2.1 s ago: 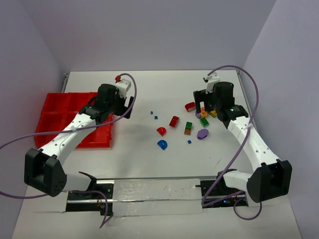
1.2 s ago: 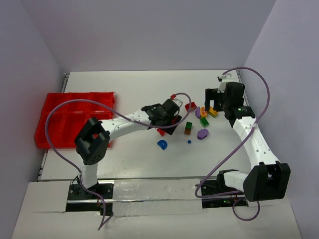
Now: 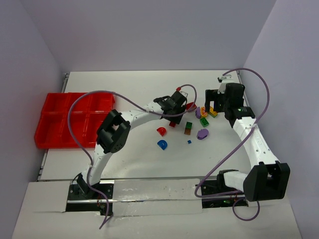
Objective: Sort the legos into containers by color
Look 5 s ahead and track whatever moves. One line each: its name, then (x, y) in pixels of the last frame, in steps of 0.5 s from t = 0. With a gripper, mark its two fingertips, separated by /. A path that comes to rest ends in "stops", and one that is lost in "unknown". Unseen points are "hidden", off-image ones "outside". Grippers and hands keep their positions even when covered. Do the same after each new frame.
red rectangular brick: (174, 121) (173, 121) (169, 118) (157, 107) (158, 114) (158, 114) (156, 113) (137, 101) (96, 85) (58, 96) (57, 101)
orange-brown flat plate: hidden hidden hidden (162, 106) (163, 113) (163, 114) (163, 115) (163, 116) (164, 114) (166, 108) (166, 107)
robot's left gripper: (169, 118)/(177, 122) (170, 120)/(177, 123) (168, 120)/(172, 121) (160, 109)/(162, 111) (161, 113)/(161, 115) (161, 112)/(162, 114) (161, 113)/(161, 114) (142, 101)/(143, 103) (72, 78)/(77, 77) (55, 97)/(60, 96) (57, 101)/(62, 99)
robot's right gripper: (206, 104)/(223, 103) (206, 105)/(223, 103) (199, 107)/(215, 105) (180, 100)/(188, 96) (168, 107)/(171, 102) (165, 110)/(167, 108) (165, 109)/(165, 107) (165, 114)/(166, 112) (166, 106)/(169, 104) (167, 103)/(170, 102) (167, 102)/(170, 101)

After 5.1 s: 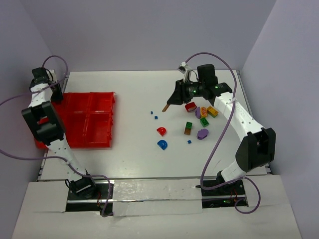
orange-brown flat plate: (166, 107) (166, 104) (165, 103) (162, 104) (153, 102) (131, 93) hidden hidden hidden (84, 109) (84, 109)
robot's left gripper: (56, 101)/(62, 100) (54, 94)/(65, 92) (126, 89)/(133, 95) (152, 107)/(158, 114) (157, 107)/(160, 110) (131, 99)/(131, 99) (82, 97)/(83, 97) (78, 102)/(82, 102) (77, 103)/(85, 103) (88, 90)/(98, 92) (94, 90)/(103, 92)
robot's right gripper: (167, 102)/(170, 101) (168, 99)/(171, 97) (167, 96)/(171, 95) (163, 99)/(167, 100) (160, 102)/(163, 103) (163, 96)/(172, 99) (174, 96)/(188, 96) (179, 100)/(194, 99) (187, 114)/(198, 109) (183, 126)/(189, 118) (185, 131)/(189, 123)

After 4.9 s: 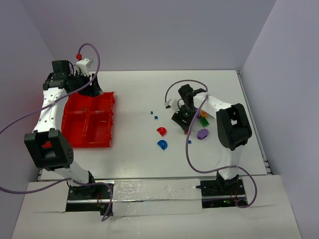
brown rectangular plate: (188, 130) (187, 130) (169, 99) (156, 96) (151, 97) (147, 97) hidden (77, 107) hidden (80, 108) (80, 108)
green square brick: hidden hidden (173, 99) (160, 95) (156, 97) (158, 97) (158, 98) (156, 98) (152, 99) (152, 100) hidden
robot's left gripper: (94, 90)/(103, 92) (98, 89)/(106, 91) (127, 103)/(134, 104) (144, 102)/(151, 103) (150, 101)/(151, 101) (132, 98)/(133, 98) (76, 99)/(77, 99) (75, 103)/(83, 102) (121, 88)/(130, 93) (146, 98)/(153, 104) (147, 95)/(154, 98)
robot's right gripper: (184, 130)/(188, 123) (187, 129)/(189, 124) (169, 95)/(175, 93) (157, 95)/(163, 94) (153, 96)/(159, 96) (156, 94)/(162, 93) (156, 96)/(162, 95) (153, 96)/(159, 96) (150, 95)/(153, 99) (147, 95)/(149, 100) (148, 94)/(150, 99)

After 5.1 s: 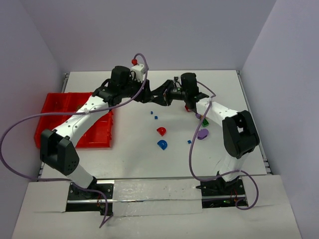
red half-round brick: (161, 131) (161, 131) (161, 131) (161, 131) (161, 131) (161, 131) (161, 131) (161, 131) (160, 130) (158, 126) hidden
robot's left gripper: (147, 94)/(154, 97) (149, 96)/(151, 97) (100, 88)/(104, 88) (100, 100)/(103, 100) (97, 102)/(106, 102) (125, 88)/(135, 93) (160, 125)/(167, 133) (160, 129)/(166, 136) (160, 130)/(163, 134) (145, 109)/(148, 112) (69, 89)/(74, 88)
robot's right gripper: (148, 94)/(149, 100) (148, 93)/(149, 98) (166, 83)/(173, 93) (175, 85)/(189, 89) (181, 91)/(196, 91) (184, 93)/(199, 93) (196, 92)/(212, 94) (196, 93)/(212, 95) (196, 93)/(212, 95) (194, 94)/(209, 95) (189, 95)/(204, 96)

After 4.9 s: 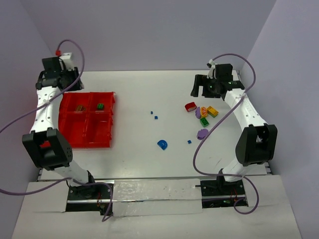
red oval brick with printed side: (190, 107) (190, 107) (190, 107) (190, 107) (190, 107) (190, 107) (187, 108) (167, 101) (155, 96) (152, 97) (147, 99)
robot's left gripper: (78, 86)/(84, 86) (59, 94)/(63, 93) (55, 98)/(62, 96) (52, 93)/(63, 91) (77, 77)/(89, 78) (85, 81)/(96, 82) (90, 82)/(101, 83) (124, 96)/(131, 99) (143, 95)/(148, 100) (149, 95)/(153, 100) (152, 96)/(154, 99)
robot's right gripper: (191, 95)/(206, 95) (184, 98)/(199, 97) (185, 101)/(200, 98) (181, 107)/(196, 102) (181, 109)/(195, 103) (183, 110)/(196, 105) (182, 110)/(192, 106) (158, 95)/(164, 100) (152, 86)/(152, 95) (147, 90)/(147, 99) (147, 91)/(147, 102)

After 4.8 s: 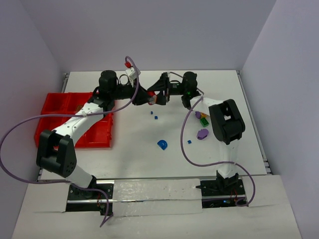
red oval brick with printed side: (152, 98) (140, 101) (91, 97) (53, 96) (55, 100) (56, 102) (57, 103) hidden hidden hidden hidden
robot's left gripper: (152, 95)/(154, 98) (139, 98)/(142, 101) (71, 93)/(75, 92) (49, 95)/(54, 94) (51, 99)/(57, 98) (53, 99)/(63, 97) (56, 83)/(68, 84) (86, 77)/(98, 82) (108, 83)/(118, 89) (111, 82)/(121, 88) (110, 82)/(120, 88)
robot's right gripper: (147, 91)/(147, 101) (149, 89)/(150, 102) (166, 78)/(176, 83) (174, 89)/(188, 89) (177, 92)/(190, 91) (179, 92)/(193, 91) (187, 94)/(202, 89) (186, 95)/(200, 87) (196, 106)/(207, 98) (205, 123)/(216, 117) (201, 125)/(210, 120)

